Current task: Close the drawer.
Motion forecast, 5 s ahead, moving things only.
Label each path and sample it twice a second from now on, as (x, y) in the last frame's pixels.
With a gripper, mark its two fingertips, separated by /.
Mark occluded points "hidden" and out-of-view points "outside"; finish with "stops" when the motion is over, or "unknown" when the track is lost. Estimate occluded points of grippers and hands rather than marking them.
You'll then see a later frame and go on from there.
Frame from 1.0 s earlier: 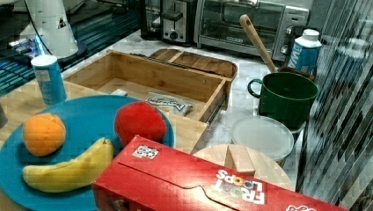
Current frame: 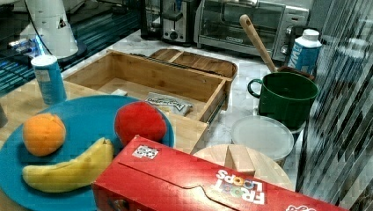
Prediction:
wooden drawer with black handle: (152, 89) (152, 89) (152, 89) (152, 89) (152, 89) (150, 91) (149, 92) (144, 96) (140, 100) hidden hidden
black robot gripper: outside outside outside outside (196, 57)/(199, 55) (190, 62)/(192, 61) (183, 68)/(186, 67) (177, 73)/(180, 73) (170, 80)/(173, 79) (160, 89)/(163, 89) (149, 99)/(153, 98)

